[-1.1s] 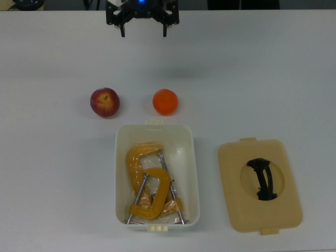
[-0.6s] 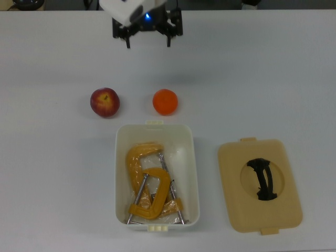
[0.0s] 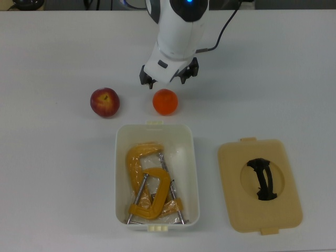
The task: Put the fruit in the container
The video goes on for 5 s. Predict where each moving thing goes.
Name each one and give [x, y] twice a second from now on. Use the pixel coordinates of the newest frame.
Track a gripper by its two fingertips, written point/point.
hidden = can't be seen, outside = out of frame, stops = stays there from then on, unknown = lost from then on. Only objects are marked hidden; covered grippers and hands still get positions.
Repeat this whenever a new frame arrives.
orange fruit: [165, 102] [167, 102] [164, 95] [156, 107] [148, 140] [135, 160] stops
red apple: [105, 102] [105, 102] [105, 102] [105, 102] [105, 102] [105, 102] [105, 102] [105, 102] [104, 102] [103, 100] [121, 119]
gripper: [152, 87]/[182, 82] [155, 104]/[182, 99] [151, 92]/[177, 89] [141, 103]/[172, 104] [132, 136]/[164, 141] [121, 102]/[157, 109] [94, 90]/[127, 85] [93, 102]/[123, 96] [89, 101]/[115, 96] [83, 98]/[112, 94] [105, 114]/[139, 116]

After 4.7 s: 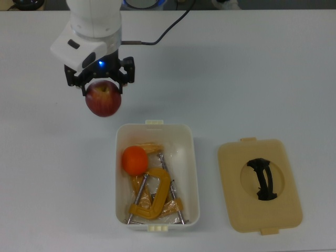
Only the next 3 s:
red apple: [103, 98] [134, 134] [162, 155] [175, 154] stops
gripper: [85, 93]/[118, 91] [121, 128]/[154, 133] [121, 127]/[158, 135] [123, 62]/[161, 62] [117, 37]/[156, 33] [119, 39]/[157, 35] [114, 38]/[153, 35]

